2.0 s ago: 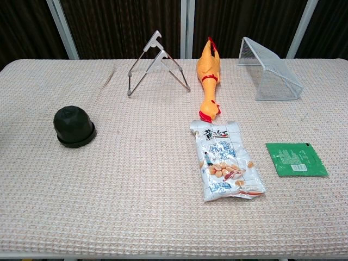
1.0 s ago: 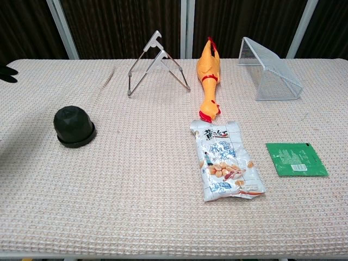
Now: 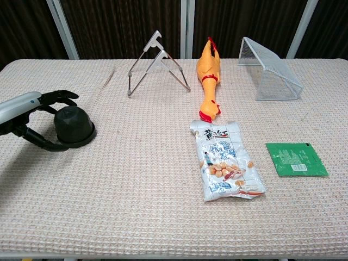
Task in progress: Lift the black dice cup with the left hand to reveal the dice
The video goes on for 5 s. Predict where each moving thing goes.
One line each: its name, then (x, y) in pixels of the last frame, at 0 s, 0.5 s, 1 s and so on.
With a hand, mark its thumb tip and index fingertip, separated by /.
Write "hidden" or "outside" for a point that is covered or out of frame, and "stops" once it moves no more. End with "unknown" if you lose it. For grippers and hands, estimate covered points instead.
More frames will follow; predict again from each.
black dice cup cover: (73, 125) (73, 125) (73, 124) (72, 123) (68, 102) (59, 43) (59, 59) (57, 49) (64, 28) (114, 89) (41, 34)
black dice cup base tray: (77, 133) (77, 133) (76, 133) (75, 131) (72, 110) (65, 53) (64, 69) (60, 57) (68, 34) (117, 101) (43, 45)
left robot hand: (68, 148)/(78, 97) (77, 150)/(86, 99) (78, 150)/(87, 101) (80, 146)/(87, 101) (78, 126)/(85, 84) (72, 72)/(78, 28) (68, 88)/(80, 50) (64, 76)/(77, 45) (71, 57)/(86, 24) (113, 125)/(141, 85) (45, 62)/(59, 31)

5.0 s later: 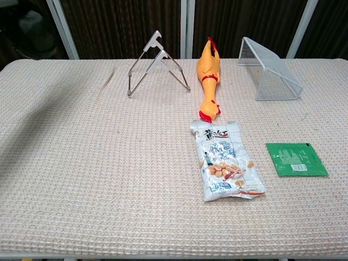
black dice cup cover: (36, 31) (117, 81) (69, 54) (72, 63) (40, 29) (110, 86) (41, 27) (84, 42) (89, 48) (77, 89) (90, 117)
black dice cup base tray: (38, 41) (120, 95) (73, 65) (76, 75) (43, 40) (115, 98) (44, 39) (89, 54) (93, 60) (81, 100) (94, 126)
left robot hand: (40, 58)/(53, 27) (116, 119)/(143, 79) (75, 82)/(88, 51) (78, 92)/(92, 59) (50, 57)/(57, 26) (115, 122)/(135, 81) (53, 58)/(59, 24) (93, 76)/(107, 37) (97, 80)/(112, 43) (85, 117)/(97, 85) (97, 142)/(108, 109)

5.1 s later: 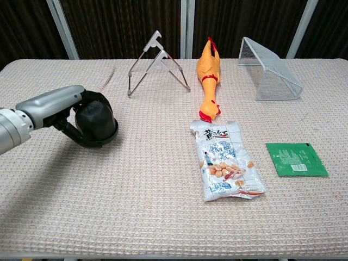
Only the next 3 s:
black dice cup cover: (95, 121) (97, 129) (98, 131) (96, 124) (81, 96) (68, 104) (69, 112)
black dice cup base tray: (98, 130) (101, 137) stops
left robot hand: (102, 145)/(112, 113) (99, 147)/(116, 97) (97, 147)/(114, 95) (98, 135)/(113, 94) (84, 105)/(97, 67) (61, 98)/(73, 58) outside

